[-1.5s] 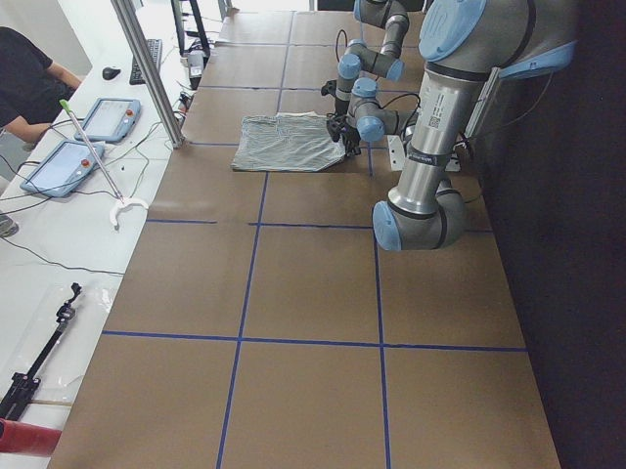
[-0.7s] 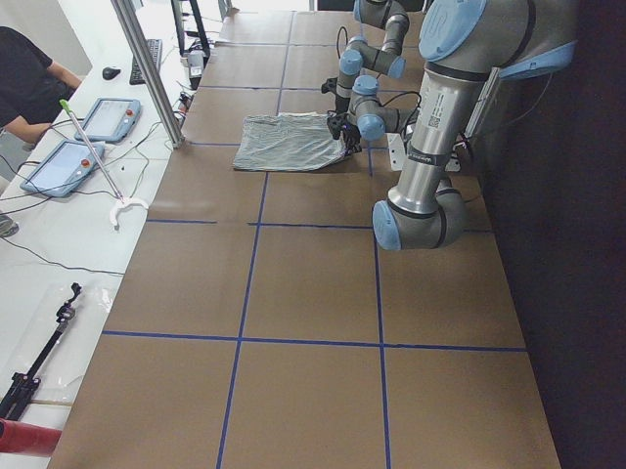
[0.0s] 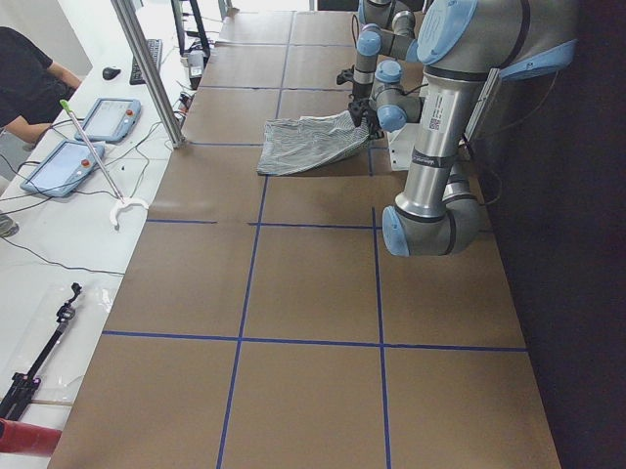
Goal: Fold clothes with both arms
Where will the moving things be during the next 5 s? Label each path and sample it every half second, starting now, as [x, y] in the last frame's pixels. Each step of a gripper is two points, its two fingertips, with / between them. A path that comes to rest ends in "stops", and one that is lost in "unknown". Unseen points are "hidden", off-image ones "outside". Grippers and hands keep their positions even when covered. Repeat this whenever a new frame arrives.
grey striped shirt: [310, 143] [310, 144] [309, 146] [309, 147] [304, 147] [298, 146] stops
robot's left gripper: [369, 139]/[369, 139] [376, 140]/[376, 140] [351, 147]/[351, 147] [343, 149]/[342, 149] [337, 147]/[337, 147] [302, 149]/[302, 149] [277, 160]/[268, 145] [273, 162]/[264, 143] stops
robot's right gripper: [357, 125]/[358, 124] [364, 122]/[364, 121] [348, 118]/[349, 118] [339, 125]/[340, 124] [330, 125]/[331, 124] [298, 121]/[299, 121] [258, 121]/[266, 117] [250, 115]/[263, 107] [266, 124]/[274, 111] [278, 132]/[277, 115] [266, 119]/[264, 101]

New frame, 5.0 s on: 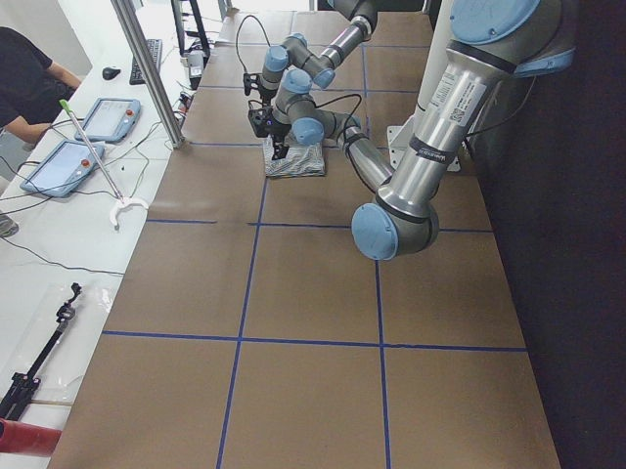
robot's left gripper: [274, 160]/[265, 139] [270, 159]/[263, 137] [243, 183]/[244, 160] [221, 230]/[236, 207] [224, 260]/[241, 235] [242, 295]/[257, 267] [260, 331]/[275, 300] [271, 361]/[284, 328] [264, 355]/[278, 322] [263, 354]/[277, 321] [269, 350]/[275, 315]
robot's right gripper: [266, 119]/[264, 102] [256, 93]/[253, 77] [266, 43]/[263, 30] [289, 6]/outside [301, 2]/outside [307, 6]/outside [310, 11]/[309, 4] stops

